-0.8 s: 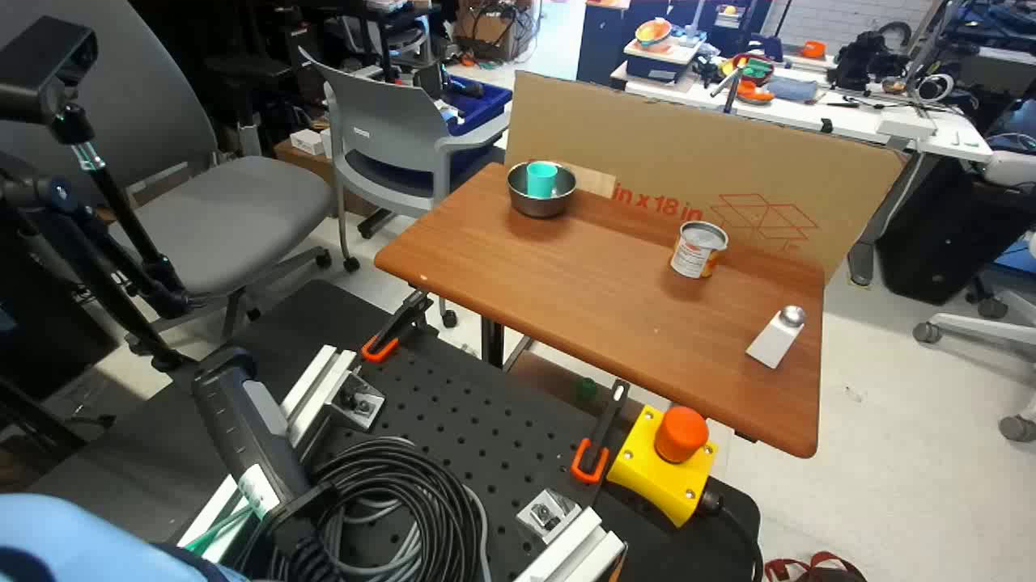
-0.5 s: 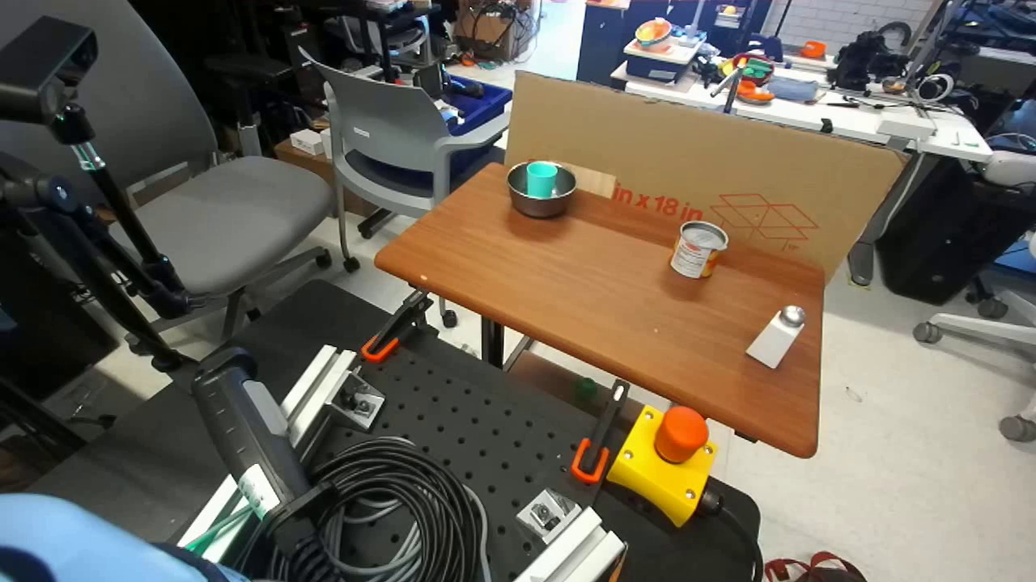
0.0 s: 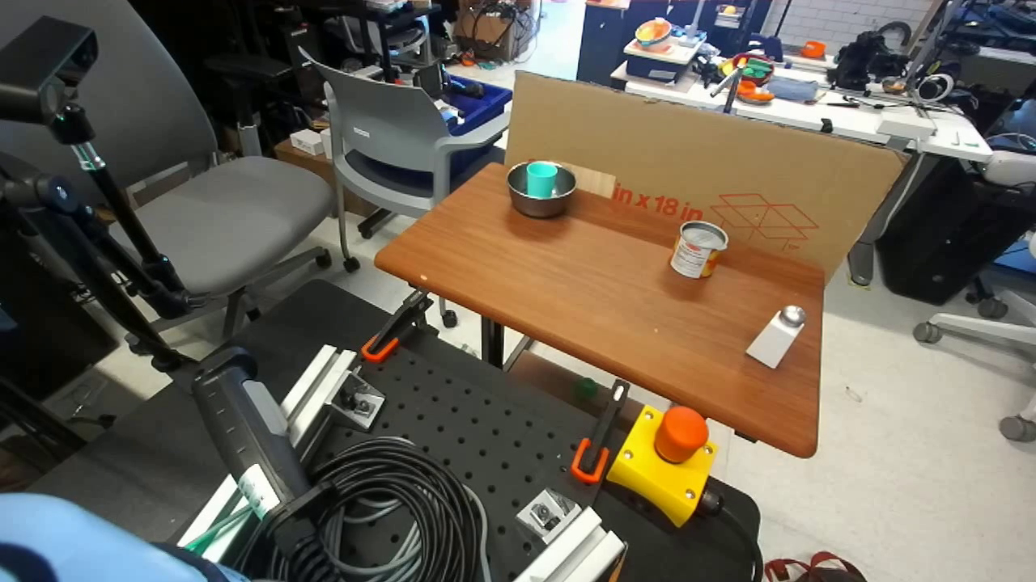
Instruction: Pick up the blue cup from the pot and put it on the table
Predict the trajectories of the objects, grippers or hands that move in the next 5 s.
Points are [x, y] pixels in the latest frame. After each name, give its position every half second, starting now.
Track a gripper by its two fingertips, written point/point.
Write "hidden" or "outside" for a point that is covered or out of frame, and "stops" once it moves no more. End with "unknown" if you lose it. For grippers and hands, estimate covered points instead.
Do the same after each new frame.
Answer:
teal plastic cup: [541, 184] [541, 184] [541, 184] [541, 184] [541, 184] [541, 184] [541, 184] [541, 184] [550, 184] [552, 175] [564, 179]
gripper: outside [774, 50]/[670, 23] [649, 80]/[580, 60] [619, 117]/[561, 99] [608, 146]/[555, 132] [596, 161]/[546, 149] [593, 173]/[546, 161] [589, 183]/[547, 172] [576, 185]/[560, 182] [566, 177]/[564, 177] [573, 144]/[571, 144]

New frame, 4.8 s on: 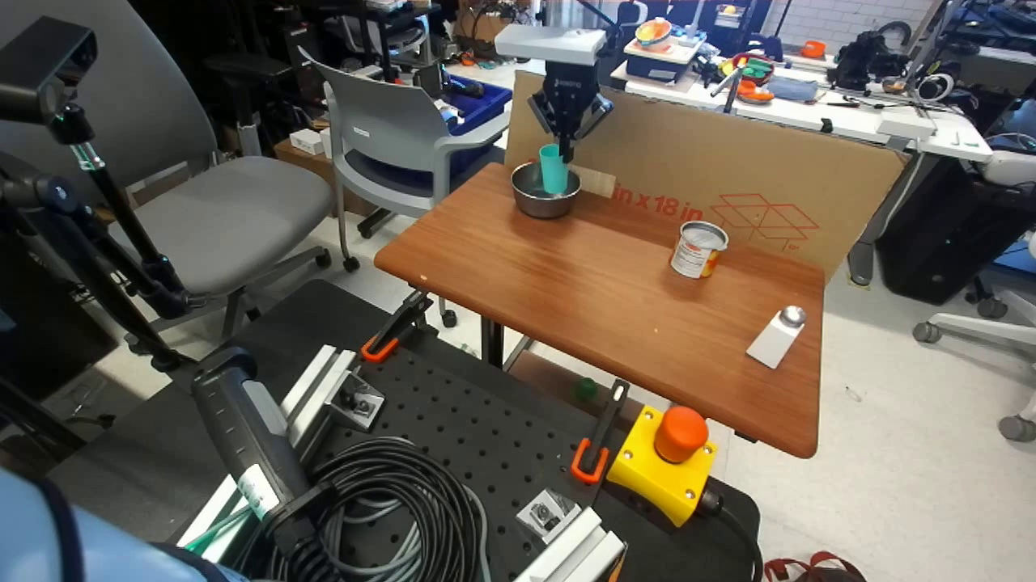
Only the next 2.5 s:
teal plastic cup: [554, 170] [579, 192] [604, 215] [601, 259] [603, 274] [604, 275]
gripper: [568, 160]/[566, 160] [597, 141]/[595, 141] [631, 203]/[629, 202] [619, 265]/[617, 264] [631, 278]/[609, 270] [674, 236]/[612, 217]

